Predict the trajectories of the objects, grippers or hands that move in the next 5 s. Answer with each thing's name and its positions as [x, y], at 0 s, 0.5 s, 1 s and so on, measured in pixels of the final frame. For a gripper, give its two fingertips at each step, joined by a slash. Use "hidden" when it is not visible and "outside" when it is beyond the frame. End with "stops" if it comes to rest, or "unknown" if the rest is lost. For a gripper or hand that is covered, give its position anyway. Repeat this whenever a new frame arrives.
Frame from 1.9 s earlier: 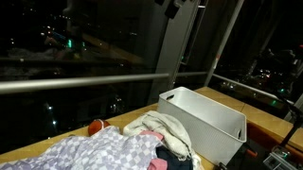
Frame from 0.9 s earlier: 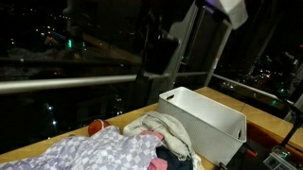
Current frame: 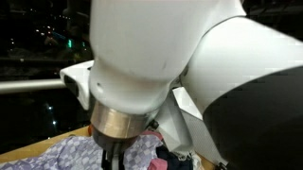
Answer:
purple checkered garment: [94, 155] [94, 155] hidden hidden hidden [62, 165] [80, 122] [148, 94] [186, 79] [221, 65] [232, 62]
gripper: [110, 134]/outside [97, 150]/outside [90, 167]/outside outside outside outside [97, 90]/[97, 90] [164, 60]/[164, 60] [211, 48]/[211, 48] [242, 37]/[242, 37] [241, 39]/[241, 39]

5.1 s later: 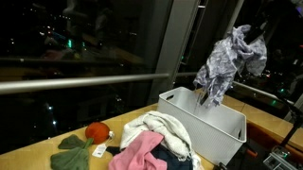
purple checkered garment: [229, 63] [217, 78] [201, 121] stops
cream knitted cloth: [159, 133] [159, 133] [159, 133] [159, 133] [159, 133] [159, 133] [159, 137] [155, 147] [148, 151] [143, 147] [157, 108]
pink garment: [139, 155] [139, 155] [139, 155] [139, 155] [139, 155] [139, 155] [138, 157] [134, 163] [128, 166] [125, 163] [132, 140]
navy garment: [162, 159] [162, 159] [162, 159] [162, 159] [162, 159] [162, 159] [161, 160] [155, 165] [145, 168] [143, 168] [161, 154]
light grey cloth: [191, 164] [191, 164] [191, 164] [191, 164] [191, 164] [191, 164] [191, 164] [190, 165] [188, 166] [185, 166] [185, 166]
gripper: [238, 40]/[238, 40] [225, 52]/[225, 54] [216, 58]/[218, 67] [200, 56]/[205, 74] [162, 77]/[165, 100] [149, 100]/[150, 122] [154, 118]/[156, 139] [150, 140]/[151, 163] [142, 152]/[142, 163] [138, 149]/[138, 150] [149, 108]/[149, 108]

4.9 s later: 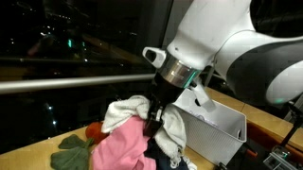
cream knitted cloth: [149, 125] [181, 63] [216, 23] [242, 5] [230, 19] [216, 45] [208, 63] [193, 92] [187, 103] stops
pink garment: [125, 150] [153, 111] [187, 60] [211, 36] [203, 52] [195, 76] [191, 89] [180, 103] stops
navy garment: [156, 161] [174, 134] [188, 92] [207, 67] [206, 78] [198, 96] [198, 106] [196, 117] stops
gripper: [143, 124]/[143, 124] [172, 67]/[172, 67] [205, 29]/[205, 29] outside [216, 21]/[216, 21] [207, 47]/[207, 47] [205, 56]/[205, 57] [203, 53]/[205, 59] [193, 50]/[196, 59] [168, 71]/[172, 88] [158, 120]/[163, 150]

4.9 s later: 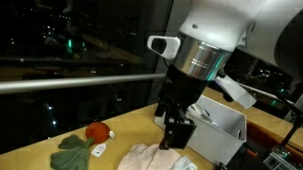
peach garment: [150, 161] [150, 161] [150, 161] [149, 161] [145, 162] [141, 164] [149, 149] [168, 104] [198, 53] [219, 31] [215, 46]
light grey cloth: [185, 166] [185, 166] hidden hidden hidden hidden [149, 156] [159, 130] [187, 88] [213, 56] [211, 69]
gripper: [158, 114]/[163, 143] [165, 149]/outside [169, 167]/outside [167, 168]/outside outside outside [155, 157]/[155, 157] [175, 93]/[175, 93] [204, 46]/[204, 46] [229, 18]/[229, 18] [224, 34]/[224, 34]

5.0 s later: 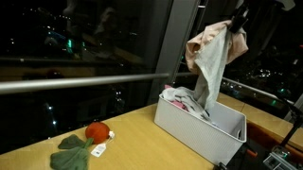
peach garment: [215, 46] [212, 70] [201, 91] [198, 103] [198, 103] [198, 103] [198, 103] hidden hidden hidden hidden
light grey cloth: [211, 69] [208, 87] [202, 105] [201, 112] [201, 112] [201, 112] [201, 112] hidden hidden hidden hidden
gripper: [224, 34]/[224, 34] [219, 59]/[219, 59] [217, 58]/[218, 62] [208, 49]/[211, 58] [178, 62]/[183, 74] [155, 94]/[159, 116] [140, 144]/outside outside outside outside outside

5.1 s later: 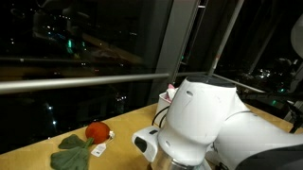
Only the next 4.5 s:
brown plush animal: hidden [151, 150] [173, 79] [190, 66] [187, 79] [182, 95] [181, 98] stops
gripper: outside [152, 151]/[152, 156] [175, 79]/[175, 81] [194, 63]/[194, 64] [198, 67]/[199, 69] [199, 65]/[200, 71] [190, 59]/[192, 67] [159, 57]/[161, 68] [130, 70]/[129, 83] [111, 89]/[110, 104]

